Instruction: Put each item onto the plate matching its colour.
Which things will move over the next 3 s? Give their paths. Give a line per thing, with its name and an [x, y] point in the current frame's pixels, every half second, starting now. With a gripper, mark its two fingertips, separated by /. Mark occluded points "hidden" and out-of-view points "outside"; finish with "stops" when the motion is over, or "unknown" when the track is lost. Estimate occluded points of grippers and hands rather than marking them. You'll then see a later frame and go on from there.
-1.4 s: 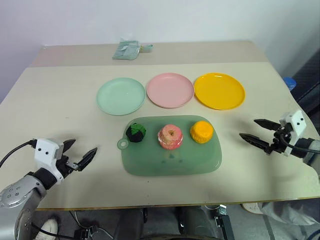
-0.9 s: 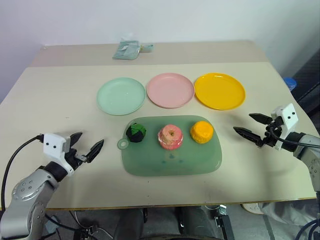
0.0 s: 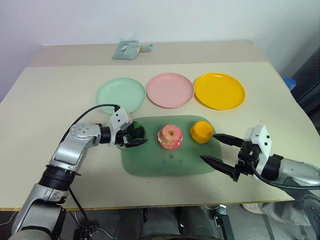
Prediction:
green and black ball: [135, 133] [130, 122] [123, 109] [117, 100] stops
pink apple: [170, 137] [170, 137] [170, 136] [171, 133] [167, 89] stops
yellow round cake: [202, 131] [202, 131] [202, 131] [202, 131] [201, 131] [201, 131] [196, 113]
left gripper: [138, 125]/[148, 140] [136, 126]/[144, 139] [129, 128]/[140, 144] [126, 132]/[139, 152] [136, 134]/[150, 154] [143, 136]/[156, 157] [142, 136]/[154, 157]
right gripper: [212, 135]/[199, 155] [199, 132]/[186, 150] [184, 127]/[172, 144] [173, 121]/[162, 137] [167, 79]/[155, 89] [210, 104]/[198, 122] [206, 112]/[195, 121]

